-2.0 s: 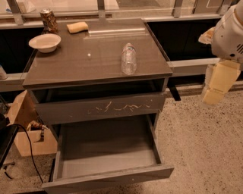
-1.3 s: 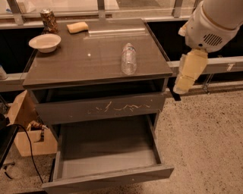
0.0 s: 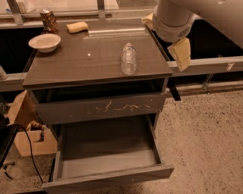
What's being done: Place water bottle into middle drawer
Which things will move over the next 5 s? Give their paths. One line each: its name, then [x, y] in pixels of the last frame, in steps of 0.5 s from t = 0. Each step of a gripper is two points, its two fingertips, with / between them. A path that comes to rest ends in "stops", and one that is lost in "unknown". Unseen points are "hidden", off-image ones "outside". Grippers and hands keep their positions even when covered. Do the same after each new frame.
robot gripper with yellow fingers: [181, 70]/[142, 22] [176, 70]/[145, 21] [171, 70]/[148, 20] [167, 71]/[158, 20] [165, 72]/[164, 20] [161, 74]/[163, 22] [151, 76]/[161, 24] [141, 76]/[160, 27] [137, 74]/[163, 30] [133, 73]/[165, 33] [128, 72]/[170, 37]

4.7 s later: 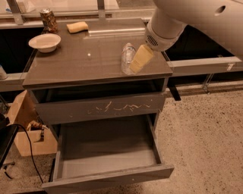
robot gripper with yellow fingers: [132, 73]/[166, 34] [126, 71]/[172, 39] [122, 69]/[173, 44] [118, 66]/[168, 47] [113, 64]/[163, 48] [106, 64]/[154, 48] [104, 65]/[150, 50] [108, 67]/[148, 54] [115, 66]/[143, 59] [121, 66]/[138, 61] [123, 66]/[138, 61]

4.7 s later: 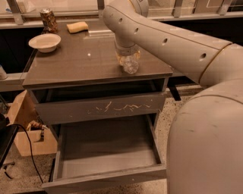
clear plastic water bottle: [129, 59] [130, 58] [130, 58] [132, 52] [139, 47] [146, 49] [146, 50] [145, 50] [147, 57] [148, 63] [146, 63]
robot gripper with yellow fingers: [121, 66]/[138, 61] [123, 65]/[138, 61] [123, 64]/[138, 60] [124, 59]/[140, 54] [131, 56]/[146, 48] [140, 57]/[151, 47] [140, 58]/[150, 47] [141, 60]/[148, 48] [145, 67]/[148, 53] [149, 73]/[149, 58] [148, 74]/[148, 58]

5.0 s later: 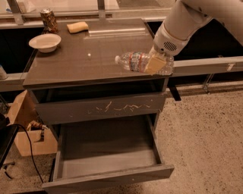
clear plastic water bottle: [146, 63] [144, 71] [141, 81] [140, 83] [138, 89] [134, 102] [133, 106] [129, 112] [128, 120] [128, 129] [127, 134]
robot gripper with yellow fingers: [148, 74]/[148, 58] [147, 81]/[146, 66] [145, 91]/[144, 76] [144, 92]/[142, 77] [143, 99]/[140, 83] [141, 112]/[137, 96] [140, 116]/[135, 100] [137, 121]/[132, 105] [135, 128]/[130, 113] [134, 136]/[129, 123] [133, 140]/[127, 128]

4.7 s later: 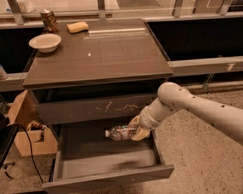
clear plastic water bottle: [128, 133] [127, 135] [125, 139] [123, 143] [122, 146] [120, 148] [120, 150] [119, 150] [118, 151] [118, 152] [118, 153]
robot gripper with yellow fingers: [134, 139]/[128, 127] [132, 141]/[127, 129] [130, 145]/[125, 133] [129, 149]/[124, 137] [127, 152]/[122, 140] [126, 154]/[121, 143] [125, 155]/[121, 144] [125, 156]/[120, 145] [124, 156]/[120, 145] [124, 158]/[119, 147] [123, 159]/[119, 148]

